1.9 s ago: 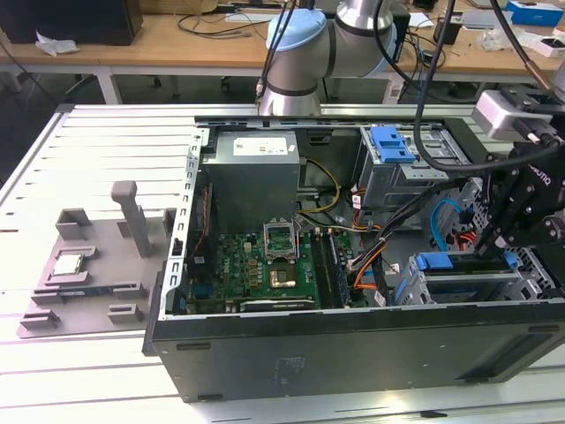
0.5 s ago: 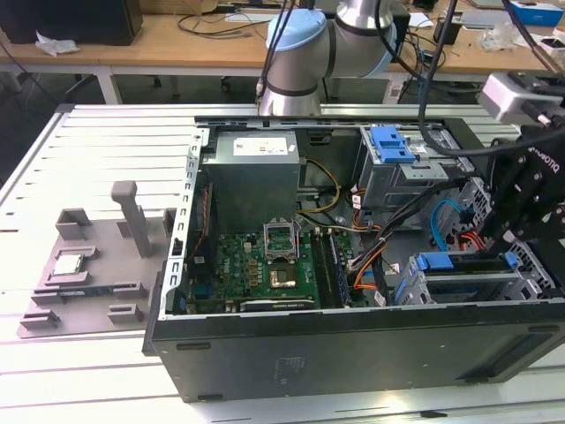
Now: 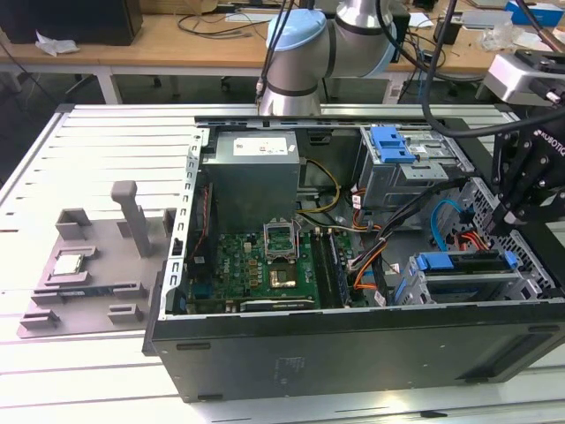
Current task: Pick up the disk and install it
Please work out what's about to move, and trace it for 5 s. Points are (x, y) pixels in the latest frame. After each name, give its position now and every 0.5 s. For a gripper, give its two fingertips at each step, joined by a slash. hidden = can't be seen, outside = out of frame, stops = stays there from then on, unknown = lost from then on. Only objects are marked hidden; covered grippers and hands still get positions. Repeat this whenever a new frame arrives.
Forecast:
black Robotiq gripper: (488, 229)/(492, 234) (488, 229)/(492, 234) (486, 227)/(493, 236) (483, 223)/(496, 238) (473, 222)/(491, 238) (464, 220)/(486, 238) (460, 217)/(482, 236) (460, 213)/(479, 232) (460, 209)/(476, 228) (460, 206)/(473, 224) (454, 204)/(465, 222)

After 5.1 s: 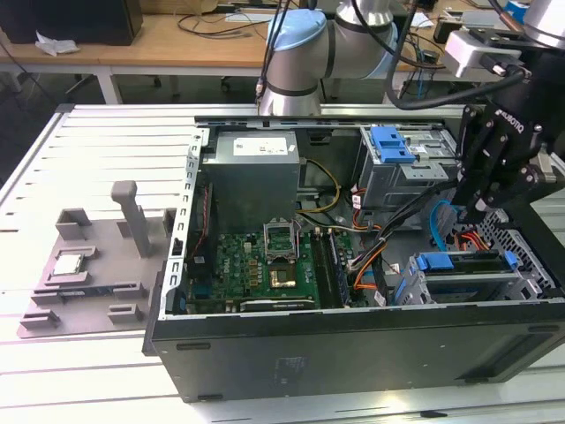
blue SATA cable: (445, 223) (445, 223) (445, 223) (446, 223) (449, 228) (450, 230) stops
black Robotiq gripper: (452, 204)/(463, 222) (449, 205)/(461, 223) (448, 208)/(459, 223) (449, 211)/(457, 223) (454, 229)/(460, 238) (458, 239)/(463, 247) (460, 245)/(465, 252) (461, 247)/(466, 254) stops

